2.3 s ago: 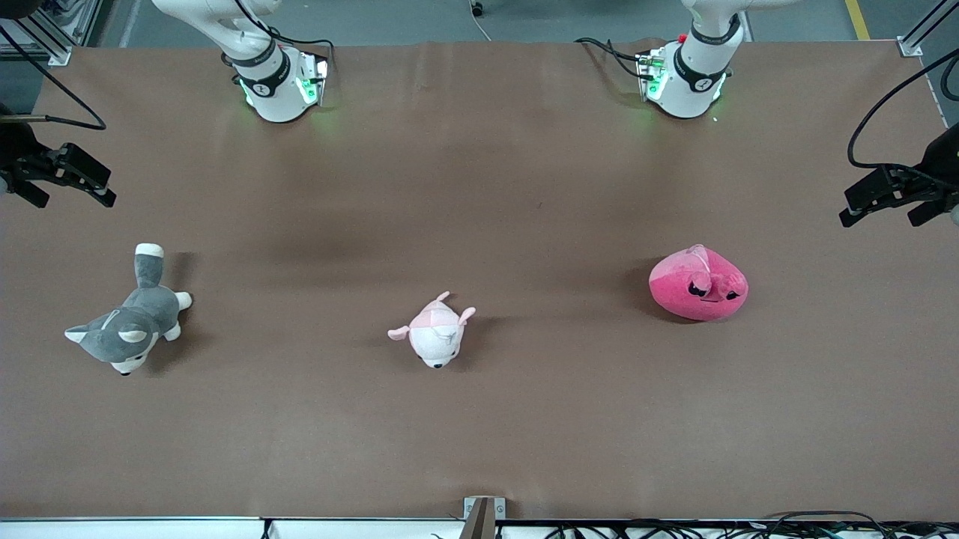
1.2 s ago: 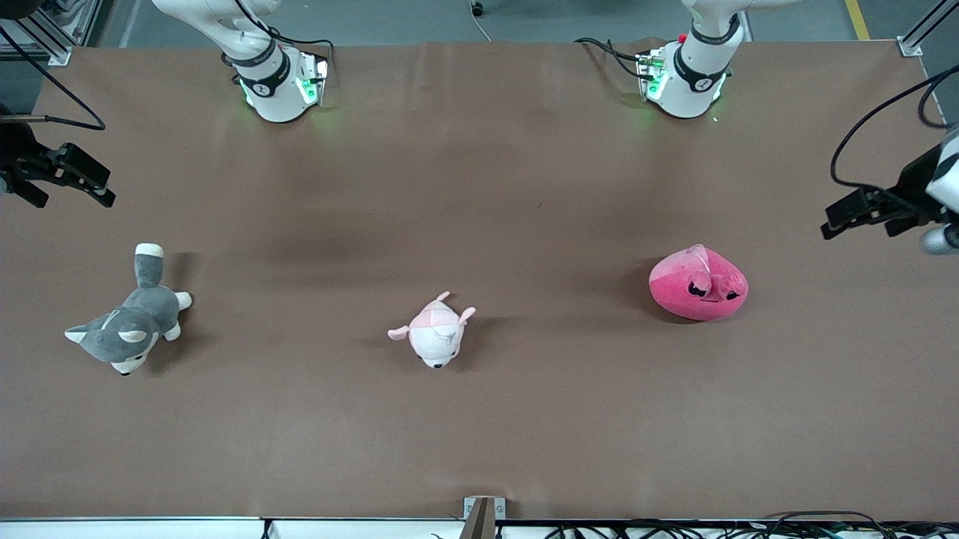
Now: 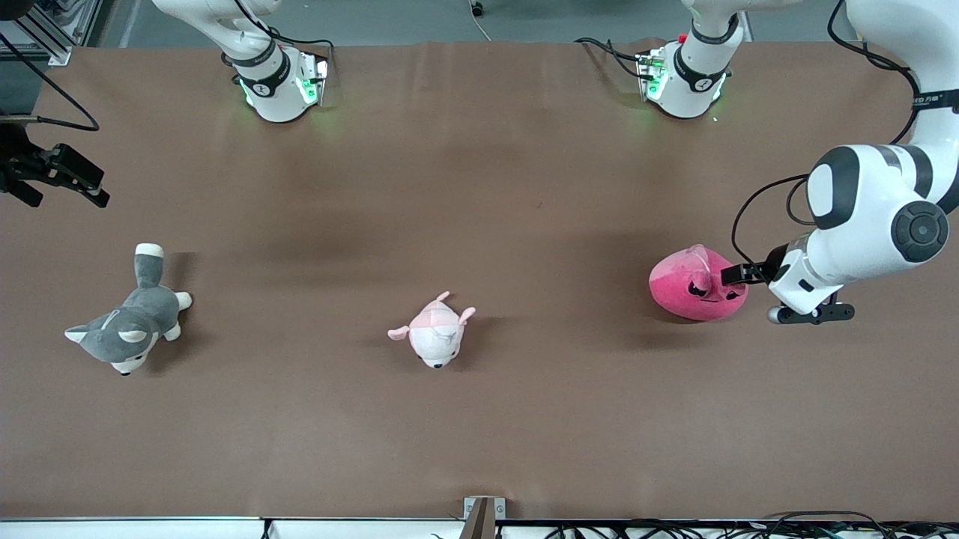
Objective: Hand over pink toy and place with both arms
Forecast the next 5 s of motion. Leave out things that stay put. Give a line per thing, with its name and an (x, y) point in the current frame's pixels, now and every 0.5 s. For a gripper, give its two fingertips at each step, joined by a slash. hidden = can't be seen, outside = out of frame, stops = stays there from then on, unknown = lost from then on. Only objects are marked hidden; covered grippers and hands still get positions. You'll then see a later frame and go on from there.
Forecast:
round bright pink plush toy: (698, 284) (698, 284) (695, 298) (674, 299) (588, 263) (485, 240) (425, 253) (413, 257) stops
robot's left gripper: (725, 281)/(769, 278) (719, 288)/(746, 286) (720, 292)/(727, 292) (698, 290)/(706, 289) (612, 251)/(620, 250) (486, 204)/(495, 203) (421, 230)/(429, 229) (413, 234)/(421, 233) stops
robot's right gripper: (41, 202)/(103, 202) (47, 203)/(109, 203) (56, 209)/(117, 209) (114, 226)/(171, 220) (199, 229)/(233, 222) (242, 215)/(269, 204) (299, 193)/(329, 180) (330, 214)/(361, 206) (334, 230)/(364, 224) (334, 230)/(365, 224) (350, 235)/(381, 230)

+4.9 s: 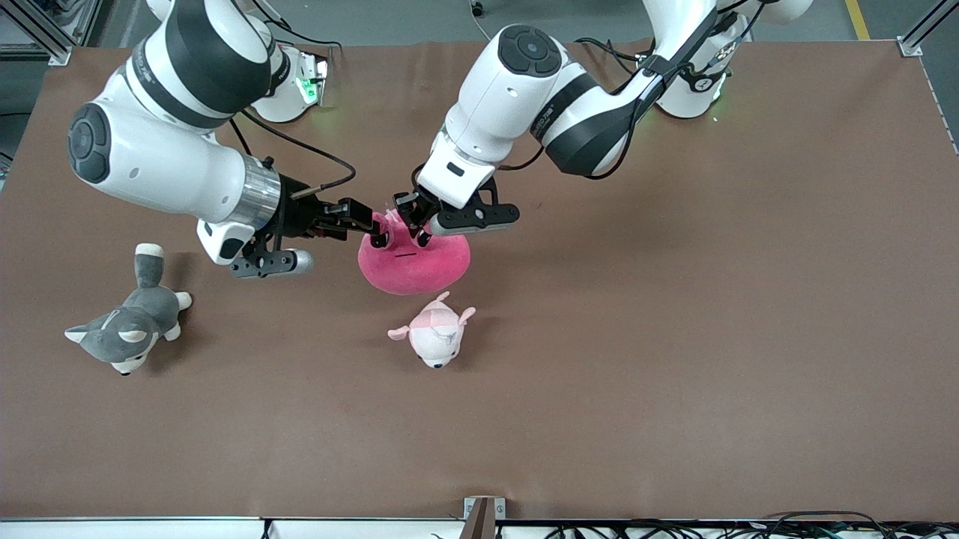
round bright pink plush toy: (414, 256) (414, 256) (414, 256) (419, 255) (414, 255) (369, 258) (305, 275) (270, 300) (270, 310) (277, 315) (282, 319)
robot's left gripper: (411, 233)/(419, 232) (411, 233)/(419, 232) (411, 233)/(419, 232) (411, 233)/(419, 232) (411, 233)/(418, 232) (411, 229)/(451, 224) (515, 218)/(569, 210) (698, 235)/(757, 234) (781, 219)/(845, 223) (783, 196)/(847, 199) (785, 198)/(851, 201)
robot's right gripper: (347, 234)/(378, 229) (357, 235)/(388, 230) (359, 233)/(390, 228) (367, 233)/(391, 230) (373, 234)/(377, 233) (362, 235)/(366, 234) (284, 251)/(289, 251) (227, 286)/(231, 285) (227, 303)/(230, 302) (242, 306)/(245, 305) (244, 308)/(248, 307)

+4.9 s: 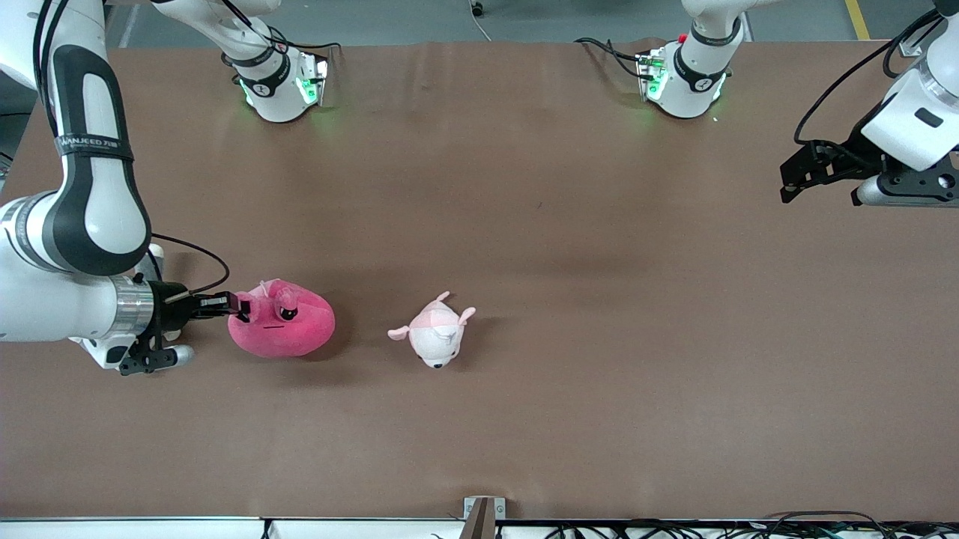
robot's left gripper: (785, 198)/(850, 200) (790, 199)/(856, 201) (811, 206)/(877, 205) (817, 206)/(882, 205) (817, 206)/(882, 205) (816, 207)/(881, 205) (814, 209)/(879, 208) (809, 208)/(874, 208) (803, 207)/(868, 208) (810, 208)/(875, 207) (820, 209)/(884, 207)
robot's right gripper: (244, 308)/(247, 307) (245, 308)/(249, 307) (252, 309)/(256, 308) (218, 318)/(242, 314) (123, 317)/(169, 310) (14, 239)/(74, 236) (38, 217)/(98, 215) (50, 215)/(110, 214) stops

